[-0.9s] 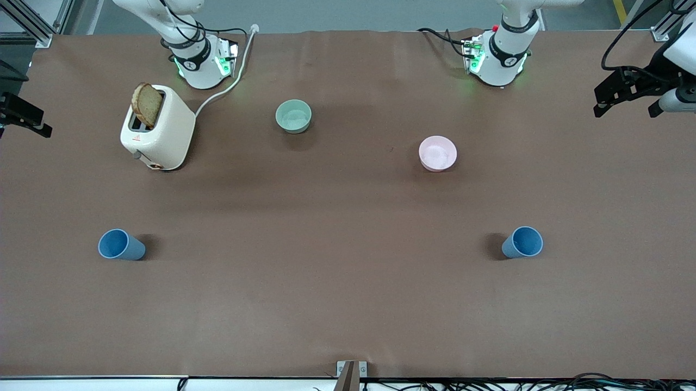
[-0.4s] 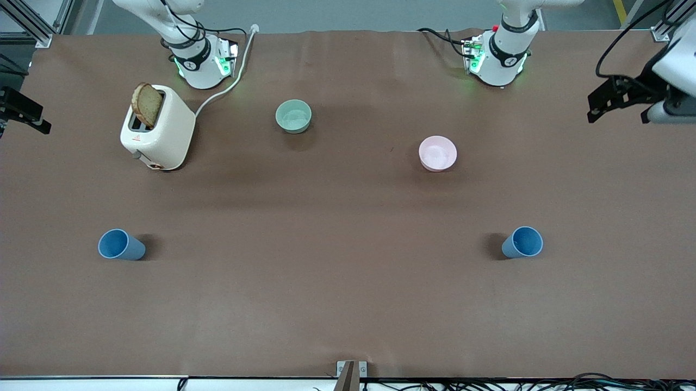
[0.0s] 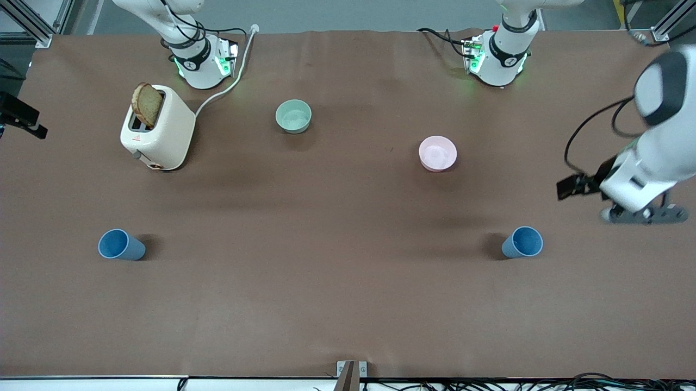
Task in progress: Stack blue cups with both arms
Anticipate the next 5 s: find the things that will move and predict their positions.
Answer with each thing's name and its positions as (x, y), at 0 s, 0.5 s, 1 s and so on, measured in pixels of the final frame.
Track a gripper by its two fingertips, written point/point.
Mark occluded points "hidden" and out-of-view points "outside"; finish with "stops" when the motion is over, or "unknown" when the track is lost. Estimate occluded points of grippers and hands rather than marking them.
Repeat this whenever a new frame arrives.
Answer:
blue cup: (121, 244) (121, 244) (121, 244) (121, 244) (124, 243) (123, 237) (146, 219) (225, 198) (304, 177) (344, 176) (361, 180)
blue cup: (523, 242) (523, 242) (516, 239) (488, 229) (412, 206) (359, 192) stops
robot's left gripper: (561, 197)/(601, 197) (538, 235)/(569, 233) (529, 236)/(540, 236) (507, 234)/(509, 234) (406, 195)/(408, 195) (367, 187)/(369, 187) (360, 206)/(378, 200) (445, 212)/(483, 203) (537, 190)/(585, 186) (585, 164)/(638, 163) (608, 134)/(658, 135)
robot's right gripper: outside/(44, 135) (13, 186)/(53, 188) (59, 218)/(90, 221) (83, 238)/(110, 239) (108, 244)/(118, 244) (106, 242)/(107, 242) (115, 218)/(117, 218) (209, 187)/(210, 187) (293, 166)/(295, 167) (338, 176)/(339, 176) (348, 179)/(349, 179)

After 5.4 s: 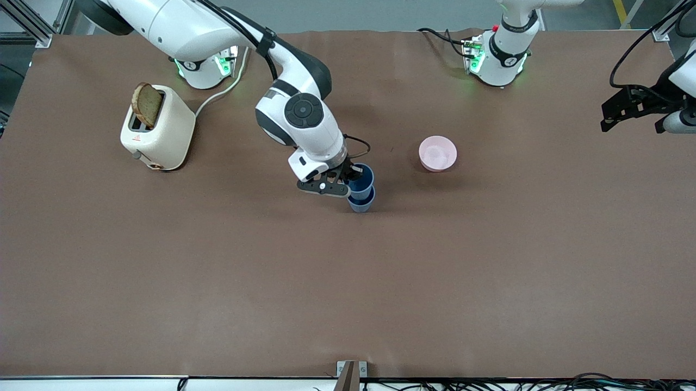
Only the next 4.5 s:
robot's left gripper: (604, 128)/(655, 129) (597, 128)/(647, 130) (591, 127)/(641, 130) (591, 127)/(641, 130) stops
robot's right gripper: (346, 181)/(347, 181) (346, 184)/(347, 184) (347, 187)/(348, 188) (348, 189)/(350, 189) (342, 188)/(357, 189) (322, 190)/(353, 194) (220, 191)/(257, 198) (88, 190)/(129, 194) (24, 149)/(69, 150) (13, 130)/(59, 130)

